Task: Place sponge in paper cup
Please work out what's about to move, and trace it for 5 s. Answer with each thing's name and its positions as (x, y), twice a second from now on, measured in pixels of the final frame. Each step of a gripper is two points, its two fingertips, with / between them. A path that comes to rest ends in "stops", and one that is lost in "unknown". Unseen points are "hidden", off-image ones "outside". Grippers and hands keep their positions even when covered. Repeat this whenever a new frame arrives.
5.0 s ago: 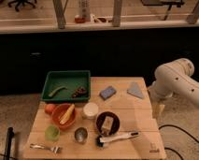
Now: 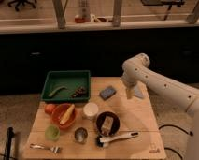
robot's right gripper: (129, 100)/(122, 82) (127, 98)/(120, 82) (126, 96)/(119, 80) (125, 95)/(117, 80) (124, 94)/(116, 80) (123, 95)/(115, 80) (122, 95)/(114, 81) (121, 96)/(111, 82) (118, 98)/(107, 84) (116, 100)/(104, 88) (111, 100)/(105, 94)

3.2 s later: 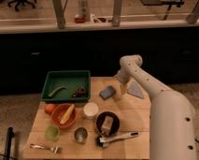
blue sponge: (108, 93) (108, 93) (108, 93) (108, 93) (107, 93) (106, 94) (105, 96) (103, 97) (102, 98) (101, 99) (99, 101)
robot's right gripper: (122, 95)/(114, 81) (120, 96)/(110, 83) (117, 99)/(106, 86) (115, 101)/(104, 89) (110, 98)/(107, 95) (109, 96)/(109, 95) (110, 90)/(109, 90) (111, 90)/(110, 89) (110, 90)/(109, 90) (107, 92)/(106, 91) (103, 94)/(102, 94)

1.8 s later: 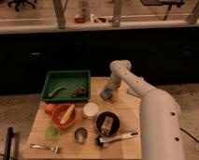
blue sponge: (108, 93) (107, 94) (105, 95) (104, 96) (102, 98) (101, 99) (100, 100) (98, 101) (97, 102) (96, 104) (94, 105)
robot's right gripper: (111, 100)/(105, 94) (109, 97)/(109, 96) (110, 92)/(109, 92) (110, 90)/(109, 89) (110, 89)/(110, 89) (108, 91)/(107, 90) (105, 93)/(104, 92) (101, 96)/(100, 96) (98, 100)/(97, 99) (96, 103)/(95, 102) (94, 105)/(93, 105)

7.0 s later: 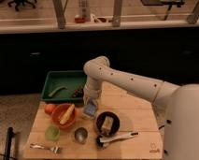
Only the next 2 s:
robot's right gripper: (93, 110)/(85, 107) (99, 111)/(80, 104) (99, 111)/(79, 104) (101, 109)/(80, 102) (101, 109)/(80, 102)

